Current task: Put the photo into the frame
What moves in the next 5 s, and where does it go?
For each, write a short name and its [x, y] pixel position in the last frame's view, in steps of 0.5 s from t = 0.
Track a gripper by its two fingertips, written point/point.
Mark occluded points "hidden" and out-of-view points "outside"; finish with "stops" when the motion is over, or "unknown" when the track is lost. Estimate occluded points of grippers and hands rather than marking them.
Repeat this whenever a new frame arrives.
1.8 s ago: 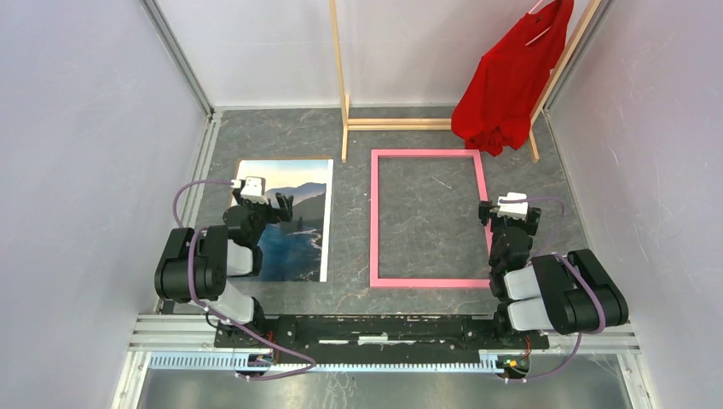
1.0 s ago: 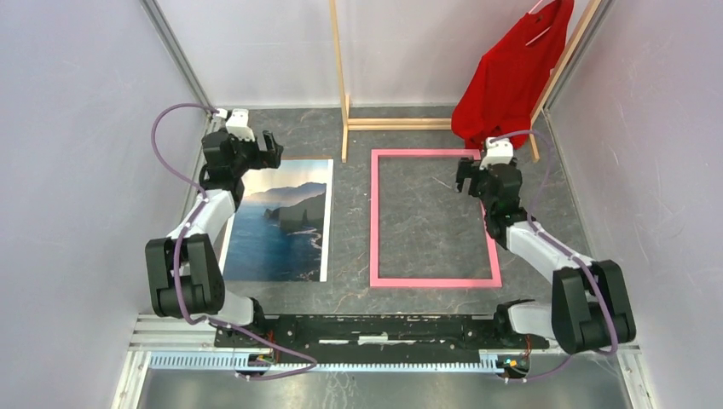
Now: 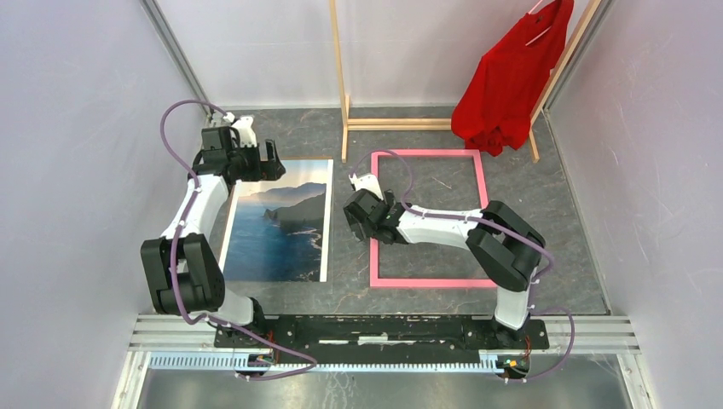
pink wooden picture frame: [433, 216] [433, 216] [425, 215] [398, 208] [381, 205] [372, 206] [373, 205] [389, 201] [412, 201] [416, 210] [415, 221]
robot's left gripper: [257, 170]/[284, 170] [265, 173]/[292, 174] [284, 193]/[309, 198] [293, 195]/[317, 202] [307, 179]/[331, 187] [313, 162]/[338, 170] [326, 151]/[353, 158] [342, 148]/[368, 156] [339, 158]/[365, 168] [320, 200]/[343, 216] [325, 203]/[345, 223]
robot's right gripper: [363, 228]/[389, 217] [364, 227]/[379, 224] [365, 226]/[371, 225] [343, 201]/[348, 203] [347, 189]/[351, 191] [341, 188]/[343, 191] [348, 162]/[366, 168] [372, 169]/[392, 166] [415, 169]/[421, 167] [455, 179]/[463, 179] [470, 224]/[477, 224]

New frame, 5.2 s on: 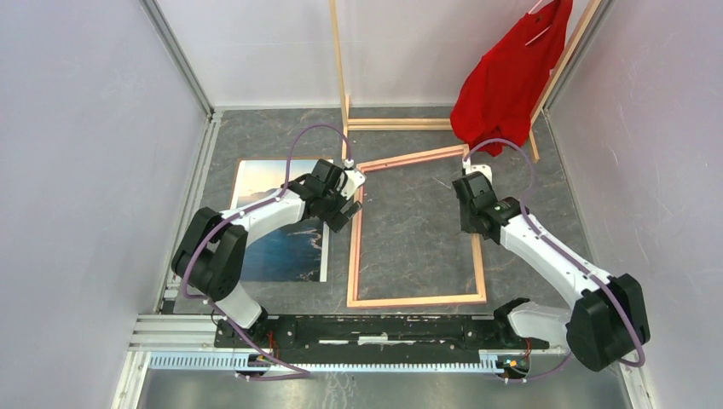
robot's left gripper: [321, 202]/[341, 222] [320, 199]/[340, 220] [319, 201]/[338, 222] [319, 202]/[338, 223] [328, 203]/[346, 225] [324, 192]/[343, 213] [205, 189]/[236, 197] [194, 214]/[225, 220] stops
robot's right gripper: [469, 223]/[476, 223] [464, 229]/[471, 228] [459, 220]/[473, 218] [450, 214]/[481, 212] [431, 201]/[461, 202] [387, 213]/[414, 208] [320, 228]/[344, 222] [318, 235]/[342, 232] [310, 231]/[333, 230] [308, 229]/[331, 232] [304, 220]/[325, 226]

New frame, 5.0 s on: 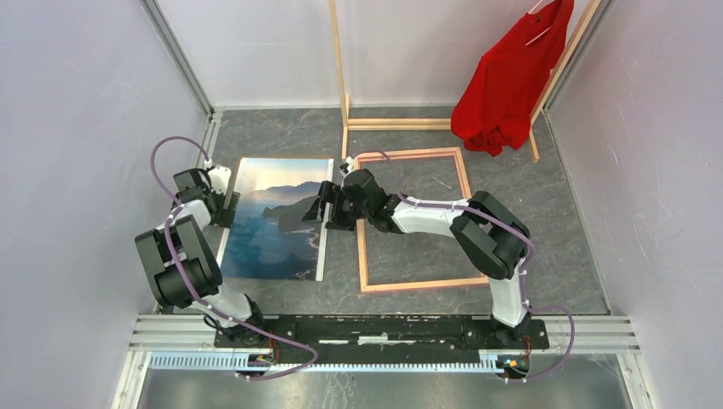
pink wooden picture frame: [419, 217] [419, 217] [419, 217] [419, 217] [419, 217] [419, 217] [415, 218] [405, 224] stops
clear pane: [277, 216] [275, 216] [305, 207] [343, 196] [401, 192] [429, 194] [422, 195] [418, 195] [410, 194] [388, 196] [394, 215]
robot's left gripper: [198, 213]/[227, 220] [198, 213]/[227, 220] [198, 214]/[228, 221] [210, 190]/[239, 200] [312, 188]/[335, 203] [347, 205]/[364, 216] [353, 208]/[361, 213] [347, 208]/[354, 213] [335, 182]/[354, 195] [271, 169]/[294, 173] [270, 179]/[293, 184]
robot's right gripper: [304, 220]/[325, 226] [298, 215]/[314, 223] [307, 224]/[311, 226] [355, 194]/[355, 194] [454, 195]/[454, 195] [463, 196]/[463, 196] [458, 197]/[458, 197] [455, 195]/[455, 195] [447, 191]/[447, 191] [408, 186]/[408, 186] [417, 225]/[417, 225]

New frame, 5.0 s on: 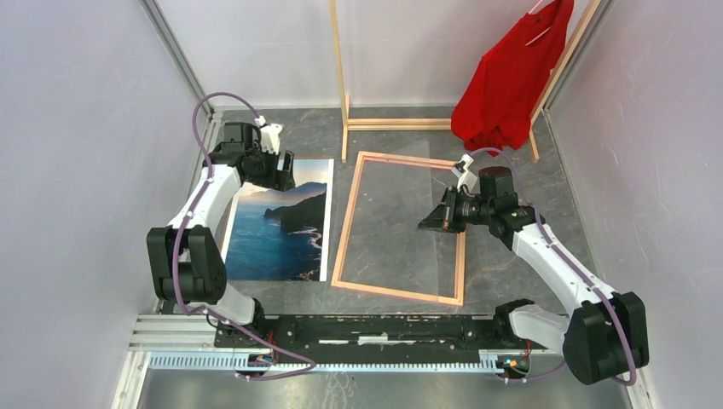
robot's left gripper: [270, 179]/[293, 185] [272, 183]/[296, 190] [286, 190]/[311, 200] [297, 198]/[321, 210] [310, 205]/[332, 220] [312, 203]/[334, 218] stops
robot's right gripper: [418, 226]/[418, 226] [438, 237]/[438, 237] [443, 233]/[443, 233] [443, 230]/[443, 230] [438, 224]/[438, 224] [435, 219]/[435, 219] [434, 215]/[434, 215] [436, 219]/[436, 219] [434, 212]/[434, 212] [434, 215]/[434, 215] [435, 220]/[435, 220]

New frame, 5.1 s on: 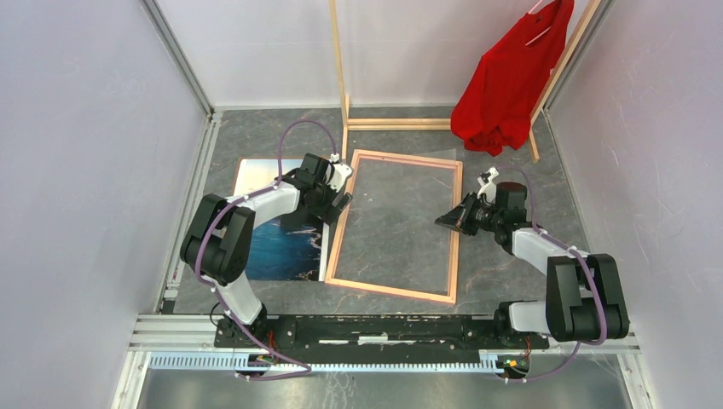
robot's left gripper: [315, 202]/[336, 219] [316, 203]/[337, 220] [316, 203]/[337, 220] [316, 203]/[337, 220] [316, 203]/[337, 220] [316, 203]/[337, 220] [312, 202]/[334, 218] [207, 182]/[237, 187] [197, 211]/[227, 214] stops
robot's right gripper: [436, 221]/[436, 221] [437, 234]/[437, 234] [434, 226]/[439, 230] [431, 217]/[452, 223] [434, 220]/[461, 224] [429, 225]/[456, 227] [420, 203]/[447, 205] [317, 201]/[343, 197] [312, 208]/[338, 208] [307, 205]/[331, 207] [304, 201]/[326, 205]

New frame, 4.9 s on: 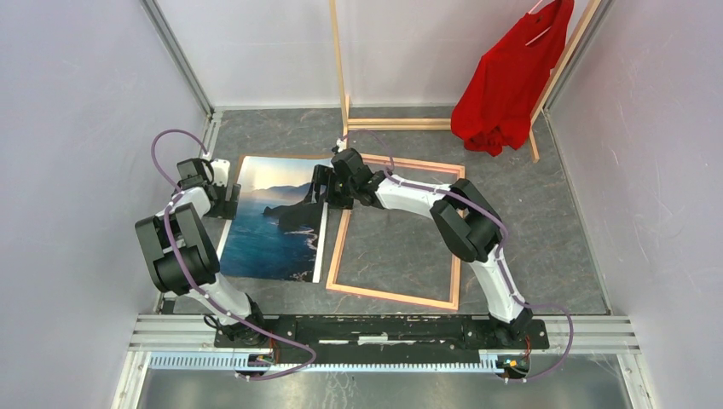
coastal landscape photo: [277, 217] [275, 215] [279, 208] [332, 176] [448, 148] [448, 195] [436, 225] [418, 238] [396, 231] [405, 228] [410, 233]
robot's right gripper: [305, 202]/[327, 206] [297, 195]/[317, 199] [306, 201]/[307, 201] [355, 164]/[355, 164] [478, 133]/[478, 133] [423, 193]/[423, 193] [394, 225]/[394, 225] [382, 228]/[382, 228] [375, 199]/[375, 199] [385, 198]/[385, 198] [385, 207]/[385, 207]

